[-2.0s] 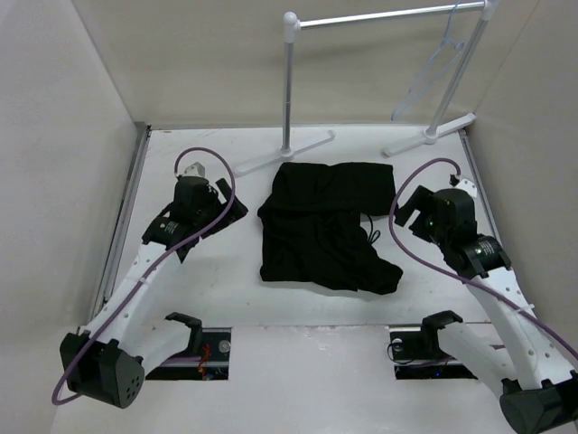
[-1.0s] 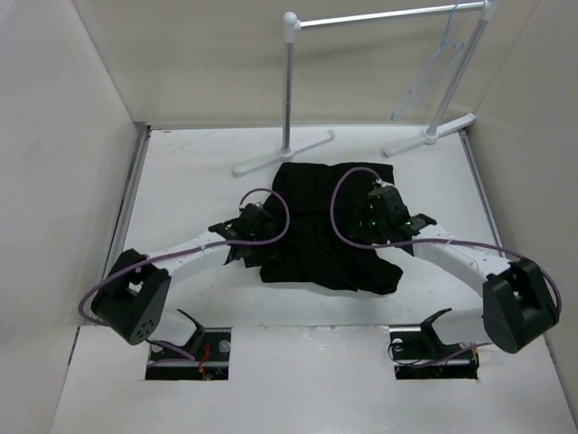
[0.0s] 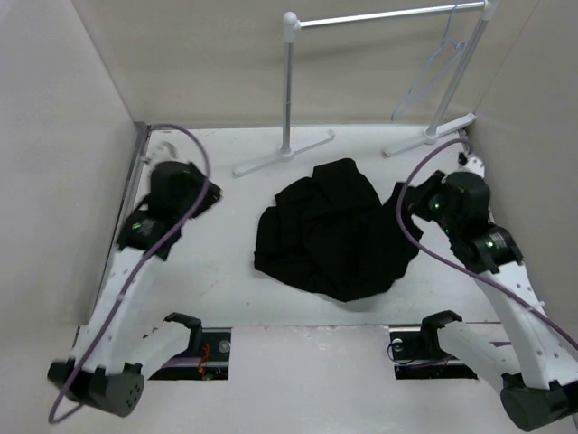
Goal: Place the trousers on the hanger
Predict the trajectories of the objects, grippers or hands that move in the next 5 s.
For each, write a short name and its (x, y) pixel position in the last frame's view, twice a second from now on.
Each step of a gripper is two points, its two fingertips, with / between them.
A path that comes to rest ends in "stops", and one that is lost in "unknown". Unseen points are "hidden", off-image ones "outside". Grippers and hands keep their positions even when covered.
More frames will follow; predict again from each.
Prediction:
black trousers: (336, 235) (337, 237) (284, 208) (237, 217) (287, 227) (290, 229) (291, 223) (302, 208) (318, 214) (343, 231) (350, 254)
robot's left gripper: (207, 195)/(218, 187) (255, 259)/(270, 252) (193, 170)/(194, 168) (192, 144)/(195, 142) (222, 196)/(244, 186) (194, 280)/(210, 261) (206, 285)/(208, 281) (180, 227)/(181, 225) (129, 149)/(130, 146) (127, 164)/(128, 160) (119, 148)/(120, 144)
robot's right gripper: (405, 192)/(406, 193) (402, 209)/(402, 209) (399, 196)/(399, 197) (410, 181)/(411, 182) (433, 192)/(437, 197) (420, 214)/(420, 214) (394, 239)/(405, 251) (409, 204)/(409, 204) (452, 176)/(452, 176) (440, 179)/(440, 179) (475, 205)/(475, 205)

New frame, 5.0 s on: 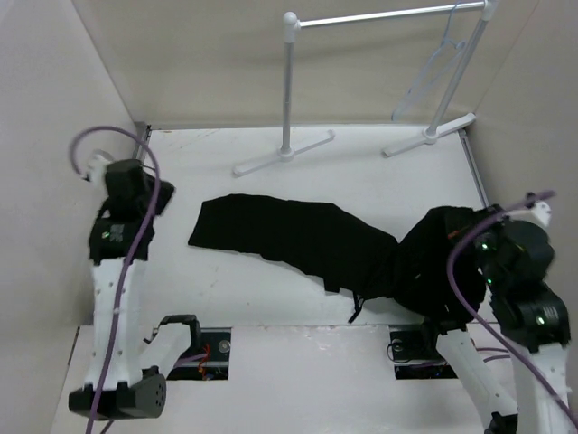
black trousers: (350, 254) (344, 256) (342, 255) (319, 255) (313, 225) (311, 212) (310, 209) (306, 212) (301, 216) (295, 220) (295, 220)
robot's left gripper: (164, 190)/(168, 183) (202, 263)/(212, 247) (198, 242)/(199, 240) (150, 206)/(151, 204) (140, 141)/(141, 138) (207, 186)/(218, 174) (268, 263)/(283, 253) (272, 244)/(274, 242) (234, 221)/(237, 219) (195, 250)/(218, 246) (218, 291)/(224, 289)
robot's right gripper: (448, 210)/(448, 210) (426, 221)/(426, 221) (416, 221)/(416, 221) (427, 224)/(427, 224) (446, 170)/(446, 170) (429, 177)/(429, 177) (404, 233)/(411, 242) (396, 248)/(412, 266) (408, 238)/(408, 238) (419, 228)/(430, 243) (403, 236)/(403, 236)

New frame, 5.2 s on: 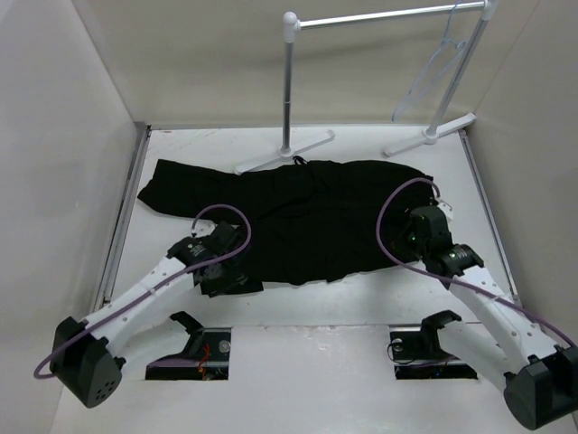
black trousers: (295, 220) (295, 220) (291, 223) (291, 225) (294, 228) (298, 231) (298, 231) (297, 225) (293, 220) (284, 226) (286, 229)
robot's left gripper: (225, 290)/(240, 282) (233, 283)/(237, 281) (213, 266)/(217, 265) (216, 281)/(220, 280) (226, 286)/(247, 290) (214, 298)/(225, 293) (192, 299)/(199, 275) (205, 281)/(205, 278) (166, 226)/(169, 223) (153, 287)/(160, 269) (166, 256)/(175, 239)
robot's right gripper: (390, 239)/(393, 240) (394, 229)/(409, 242) (404, 231)/(422, 250) (420, 248)/(424, 253) (456, 222)/(460, 240) (432, 208)/(436, 215) (392, 228)/(407, 239) (395, 230)/(411, 244) (401, 239)/(417, 257) (416, 242)/(427, 257) (430, 259)/(430, 259)

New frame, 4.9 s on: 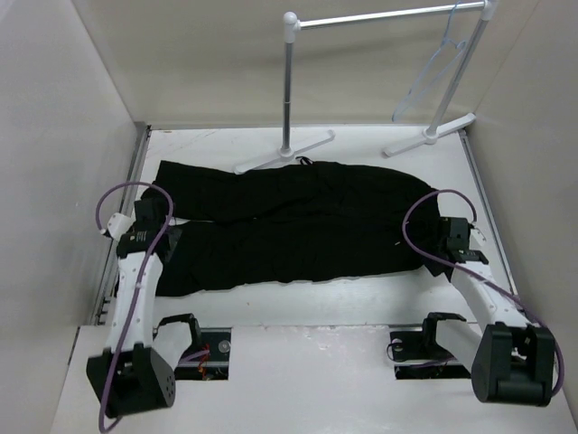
black trousers: (284, 227) (288, 236) stops
robot's left gripper: (159, 263)/(170, 241) (164, 257)/(171, 241) (163, 217)/(171, 199) (173, 214)/(174, 211) (140, 211)/(149, 192) (155, 218)/(158, 211) (136, 216)/(142, 201) (176, 174)/(187, 158) (178, 172)/(181, 169) (168, 162)/(176, 150) (151, 218)/(161, 198)
robot's right gripper: (419, 252)/(426, 262) (448, 252)/(453, 264) (440, 231)/(444, 238) (398, 239)/(403, 244) (395, 240)/(410, 255) (390, 242)/(394, 245) (408, 203)/(411, 206) (436, 181)/(444, 196) (441, 180)/(443, 182) (443, 162)/(449, 173) (402, 172)/(407, 178)

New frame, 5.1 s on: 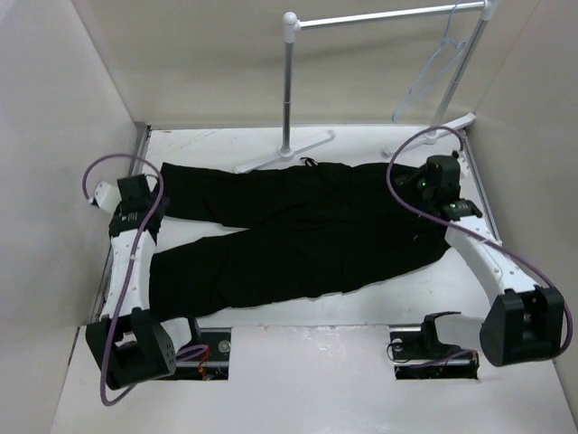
black trousers: (290, 235) (290, 235) (293, 226) (293, 226) (293, 226) (293, 226) (294, 225) (294, 225) (294, 225) (295, 224) (295, 214)
robot's left gripper: (149, 226)/(160, 206) (165, 259)/(168, 251) (159, 222)/(166, 208) (144, 270)/(150, 250) (163, 301)/(165, 281) (163, 284)/(164, 281) (164, 259)/(165, 256) (166, 259)/(167, 256) (167, 262)/(168, 259) (160, 259)/(161, 256) (135, 209)/(136, 206)
robot's right gripper: (400, 178)/(402, 182) (374, 218)/(383, 224) (375, 221)/(390, 233) (371, 243)/(374, 245) (364, 254)/(379, 262) (398, 249)/(400, 251) (432, 258)/(440, 275) (439, 258)/(439, 258) (427, 245)/(435, 260) (429, 253)/(430, 254) (429, 232)/(429, 232)

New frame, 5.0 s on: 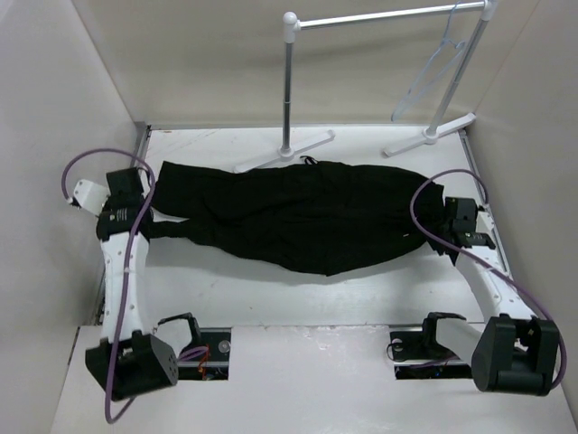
black trousers: (295, 213) (286, 225) (282, 230) (283, 225) (284, 222) (284, 222) (286, 219) (295, 196) (303, 186) stops
robot's left gripper: (134, 218)/(135, 215) (153, 194)/(156, 190) (165, 267)/(172, 250) (166, 230)/(168, 227) (150, 251)/(156, 235) (173, 296)/(176, 279) (165, 263)/(165, 261) (153, 191)/(154, 189) (163, 159)/(172, 149) (164, 211)/(177, 190) (174, 212)/(181, 192)
robot's right gripper: (428, 235)/(428, 235) (434, 195)/(434, 195) (421, 219)/(421, 219) (419, 220)/(419, 220) (417, 223)/(417, 223) (413, 224)/(413, 224) (418, 224)/(418, 224) (434, 186)/(434, 186) (423, 144)/(430, 157) (427, 182)/(428, 184) (429, 198)/(437, 214)

